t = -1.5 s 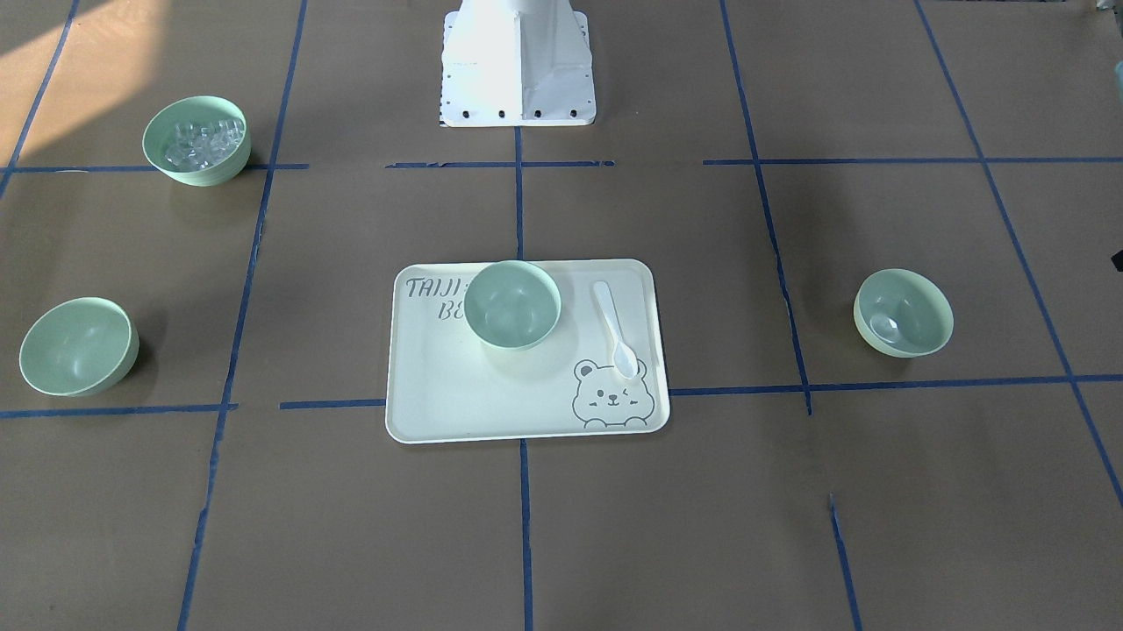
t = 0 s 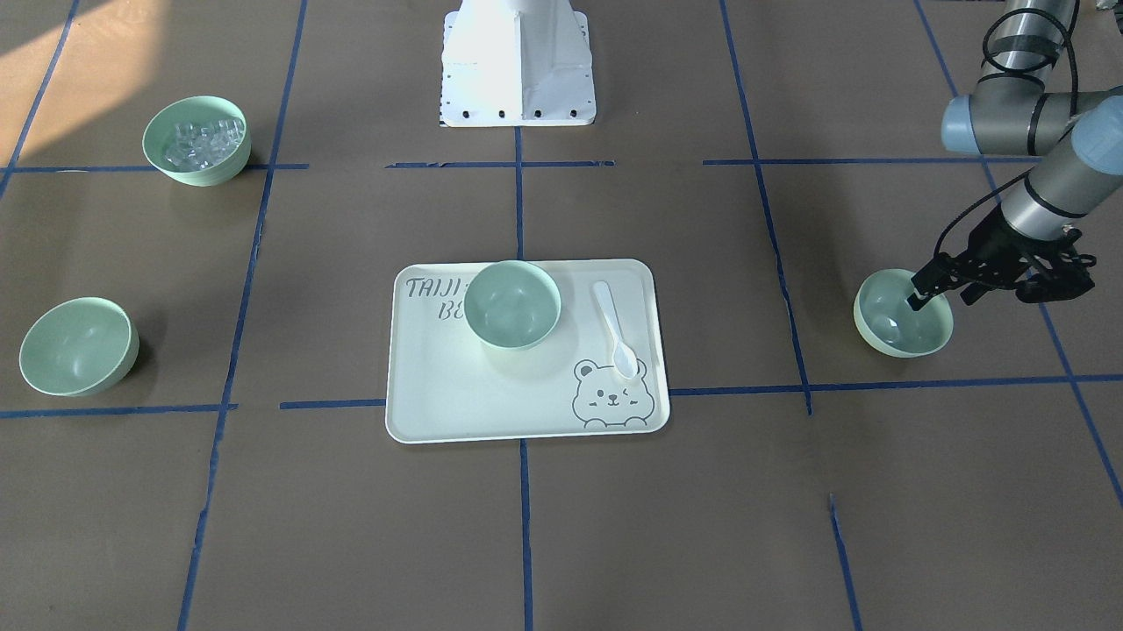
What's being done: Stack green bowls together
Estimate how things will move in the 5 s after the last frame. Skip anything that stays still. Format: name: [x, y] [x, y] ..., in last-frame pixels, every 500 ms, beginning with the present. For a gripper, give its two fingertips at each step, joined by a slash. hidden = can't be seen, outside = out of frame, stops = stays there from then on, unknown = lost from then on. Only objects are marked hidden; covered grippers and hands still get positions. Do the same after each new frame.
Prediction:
green bowl: [902, 314] [900, 298] [895, 285] [866, 295] [837, 304] [798, 311] [745, 312] [674, 310] [598, 307] [556, 298] [519, 289]
green bowl: [79, 347] [79, 347] [79, 347] [79, 347] [79, 347] [79, 347] [79, 347] [73, 343] [66, 339] [55, 345] [44, 352]
robot's left gripper: [964, 301]/[915, 305] [945, 302]/[912, 306] [932, 276]/[930, 277] [927, 279]/[925, 279] [886, 289]/[883, 291] [825, 289]/[823, 291] [772, 288]/[770, 290] [717, 283]/[715, 284] [634, 280]/[631, 282] [572, 274]/[570, 275] [560, 268]/[558, 269]
robot's right gripper: outside outside outside outside outside [27, 334]/outside [60, 338]/[2, 345] [53, 344]/[44, 346] [39, 348]/[37, 349] [8, 355]/[6, 356] [8, 362]/[5, 362]

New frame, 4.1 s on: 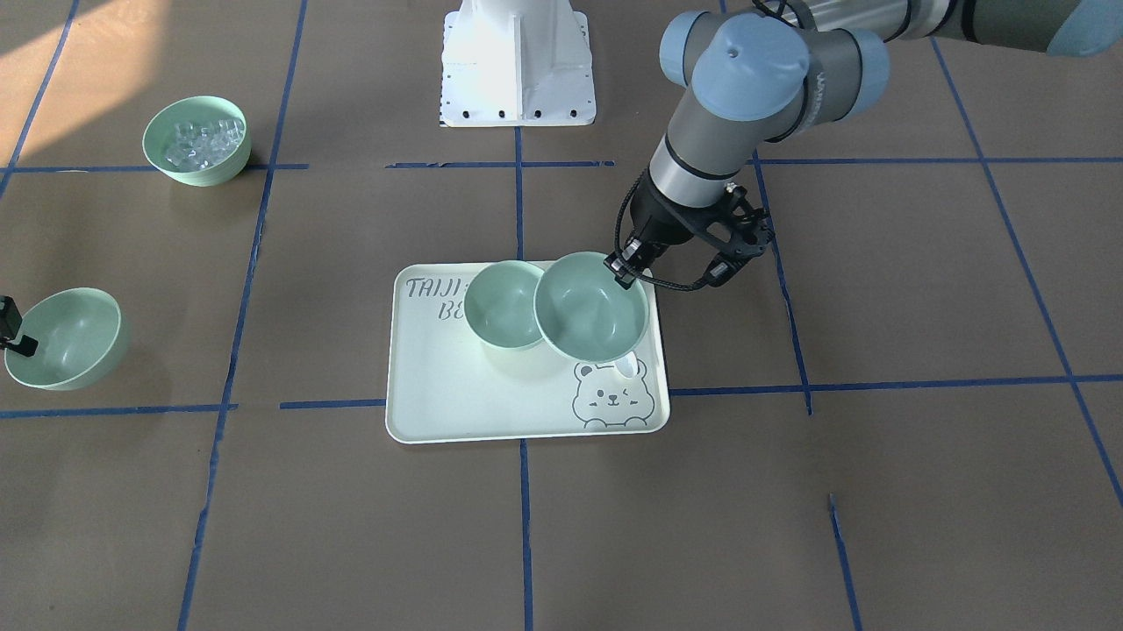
green bowl: [590, 307] [552, 297] [519, 290] [516, 295] stops
green bowl: [65, 338] [54, 346] [44, 352] [44, 353] [44, 354] [56, 365] [150, 364] [305, 341] [424, 310] [484, 279] [500, 281]
robot's left gripper: [626, 281]/[623, 283] [569, 272]/[567, 274] [560, 268]/[558, 269] [553, 268]/[550, 269] [559, 272]/[548, 277] [585, 262]/[537, 285] [658, 263]/[601, 285] [772, 277]/[709, 296] [857, 294]/[790, 312] [954, 304]/[881, 319] [1064, 298]/[985, 306]
robot's right gripper: [35, 349]/[33, 349] [8, 356]/[5, 357] [8, 362]/[5, 363] [7, 364]/[5, 365] [6, 365]/[4, 365] [12, 373]/[9, 373] [109, 376]/[107, 377] [276, 356]/[273, 357] [385, 319]/[382, 319] [439, 289]/[436, 290] [455, 286]/[453, 287]

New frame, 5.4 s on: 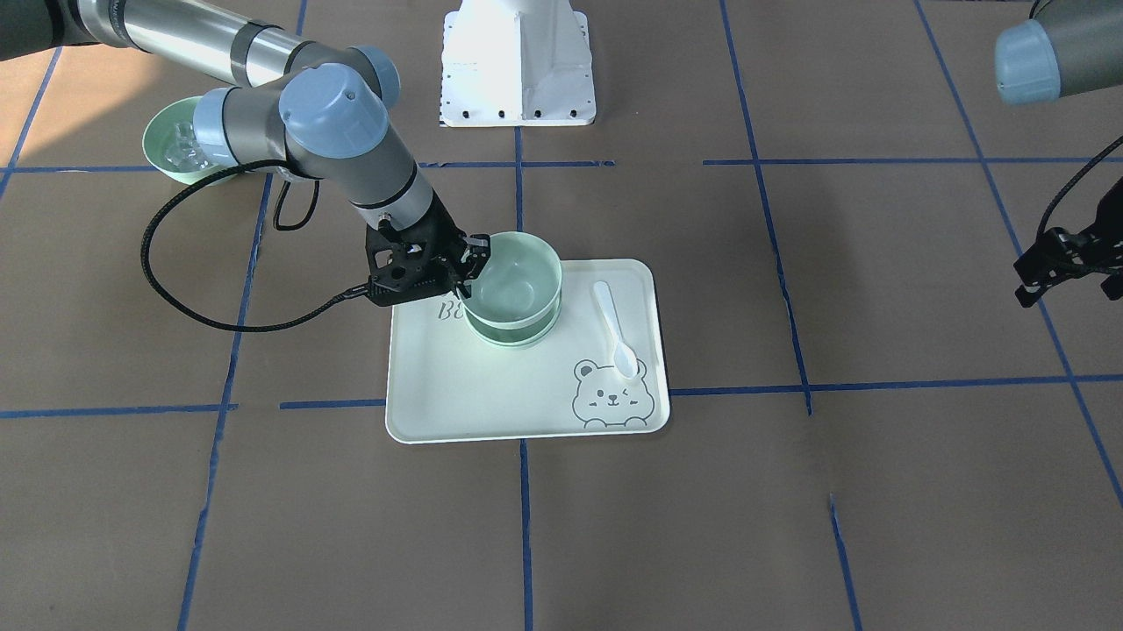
robot's left gripper: [1104, 294]/[1024, 300] [1118, 291]/[1038, 298] outside/[1067, 299] outside outside outside outside stops
robot's right gripper: [466, 292]/[463, 293] [478, 291]/[449, 297] [430, 302]/[362, 309] [249, 306]/[174, 321] [11, 290]/outside outside outside outside outside outside outside

